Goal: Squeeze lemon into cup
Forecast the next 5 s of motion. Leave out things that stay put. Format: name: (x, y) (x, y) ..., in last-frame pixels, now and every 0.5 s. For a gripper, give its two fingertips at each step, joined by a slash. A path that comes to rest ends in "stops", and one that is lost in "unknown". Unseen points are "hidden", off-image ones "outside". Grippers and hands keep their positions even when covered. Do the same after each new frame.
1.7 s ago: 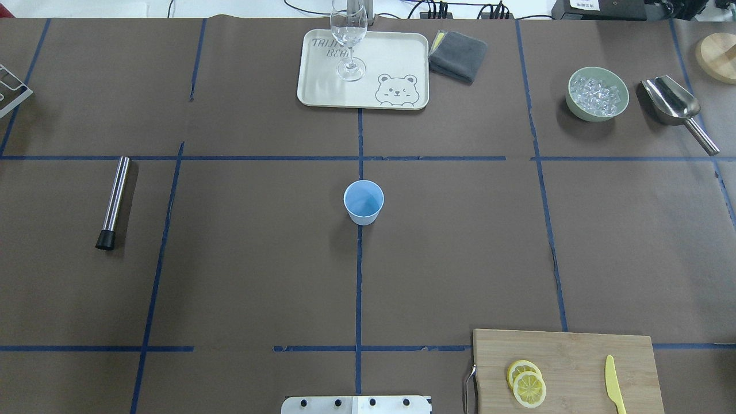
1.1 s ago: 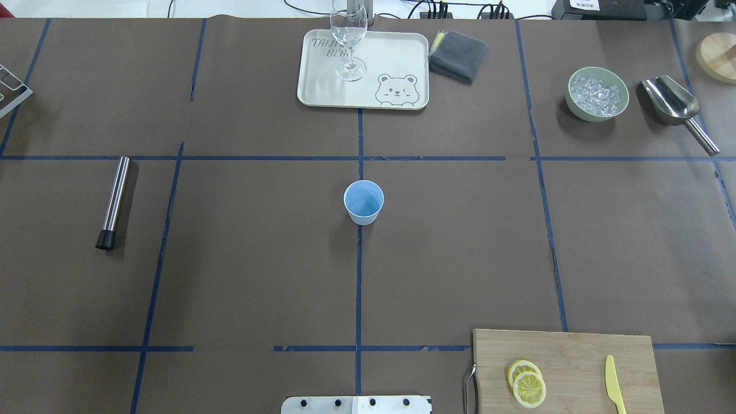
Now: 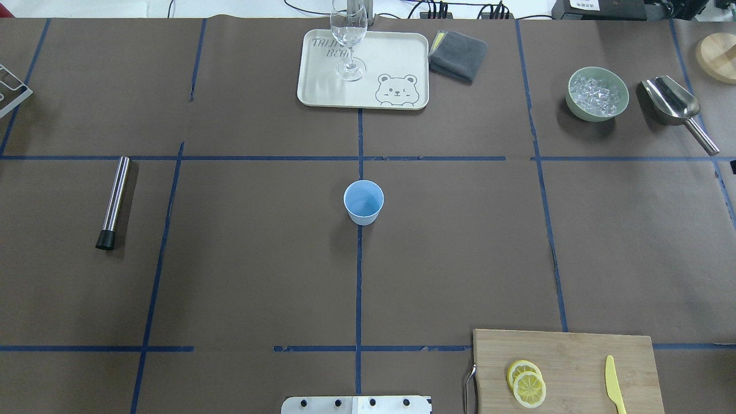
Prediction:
lemon slice: (529, 389) (529, 389) (529, 389) (529, 389) (529, 389) (529, 389) (529, 388) (528, 386) (528, 385) (527, 380) (526, 374)
robot's right gripper: (726, 171)/outside (599, 214)/(645, 206) (525, 290)/(573, 287) (499, 348)/(547, 346) (502, 367)/(550, 365) (503, 373)/(550, 370) (503, 378)/(548, 375) (503, 384)/(546, 379) (505, 385)/(543, 381) stops

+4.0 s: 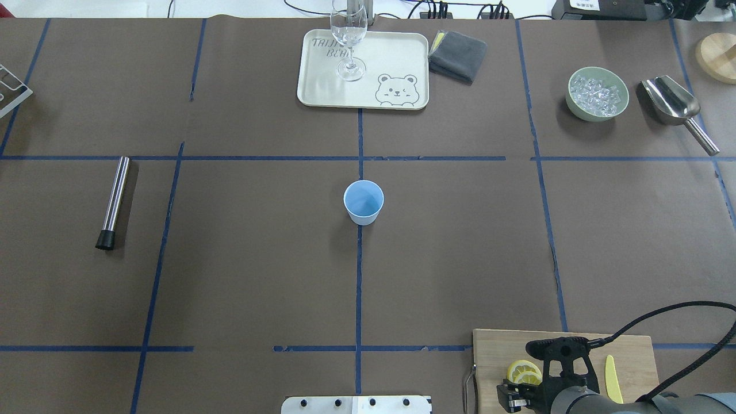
lemon slice: (528, 385) (527, 379) (526, 373) (526, 367) (521, 351) (506, 332) (460, 298) (414, 247) (376, 191) (367, 185) (364, 199)
lemon slice: (526, 381) (524, 375) (523, 369) (522, 364) (517, 350) (502, 332) (456, 297) (424, 263) hidden hidden hidden
lemon slice: (524, 377) (524, 373) (524, 370) (524, 366) (535, 353) (520, 339) (614, 347) (667, 354) hidden hidden hidden
robot's right gripper: (505, 385)/(543, 380) (505, 385)/(543, 381) (507, 382)/(539, 378) (504, 372)/(536, 369) (503, 357)/(533, 356) (510, 341)/(515, 340) (460, 306)/(466, 306) (410, 245)/(415, 245) (371, 186)/(376, 186) (362, 178)/(368, 178) (342, 182)/(376, 182)

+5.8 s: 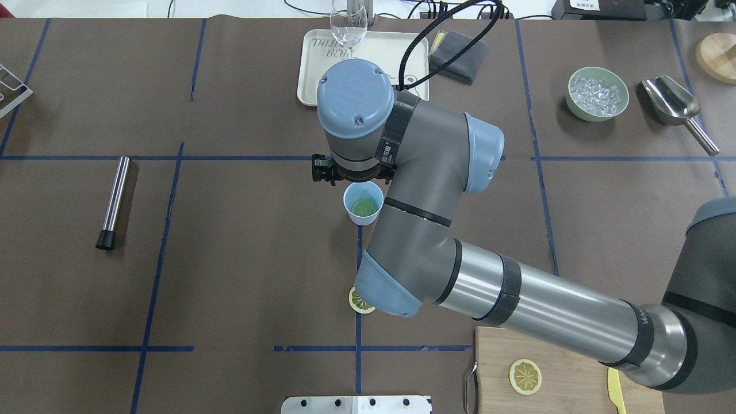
steel muddler with black tip: (114, 204) (114, 204) (114, 204) (114, 204) (114, 204) (114, 204) (114, 204) (114, 204) (114, 204) (122, 188) (134, 164)
robot's left gripper: outside outside outside outside (36, 105)/(71, 123) (77, 142)/(105, 147) (102, 159)/(128, 164) (112, 165)/(138, 170) (114, 169)/(138, 173) (122, 169)/(134, 172) (135, 148)/(146, 153)
robot's right gripper: (335, 181)/(384, 179) (396, 146)/(443, 139) (524, 93)/(570, 82) (695, 100)/outside outside outside outside stops

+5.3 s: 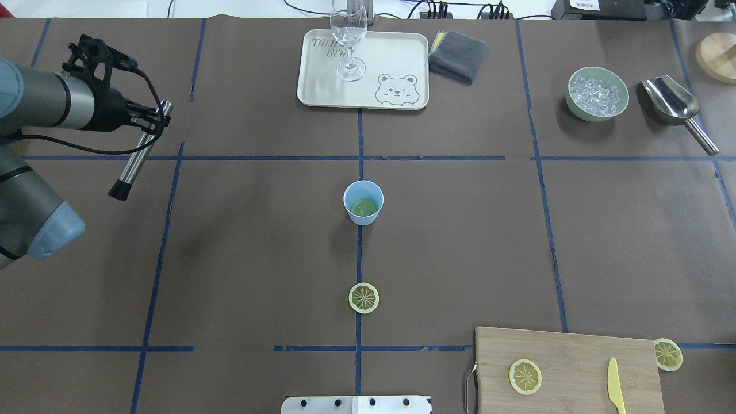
steel muddler with black tip: (140, 151) (208, 94) (277, 82) (328, 97) (355, 128) (370, 161) (371, 176) (373, 185) (376, 180) (371, 139) (348, 106)
robot's left gripper: (159, 113)/(170, 119) (218, 51)/(228, 60) (282, 39)/(293, 50) (336, 58)/(344, 72) (368, 100)/(376, 114) (385, 139)/(394, 153) (382, 149)/(390, 162) (382, 162)/(390, 174) (388, 151)/(397, 164) (380, 103)/(390, 115) (352, 67)/(364, 77)

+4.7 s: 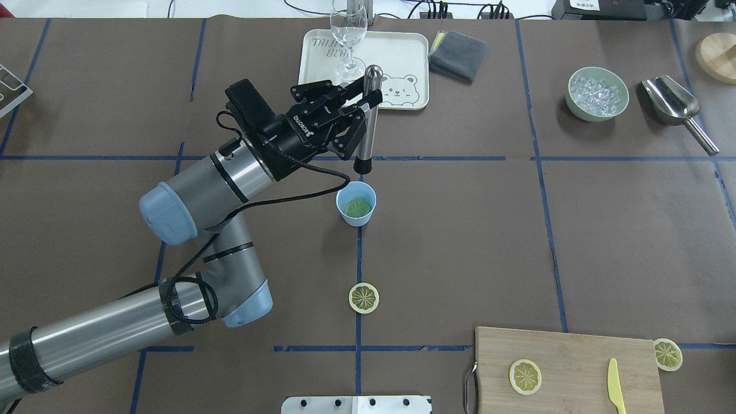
steel muddler with black tip: (368, 120) (327, 105) (260, 118) (185, 146) (125, 183) (116, 196) (114, 203) stops
robot's left gripper: (370, 82)/(381, 94) (334, 62)/(347, 71) (280, 81)/(291, 90) (202, 104)/(214, 111) (139, 148)/(151, 153) (123, 167)/(136, 169) (122, 172)/(135, 174) (113, 170)/(140, 175) (75, 136)/(117, 152) outside outside

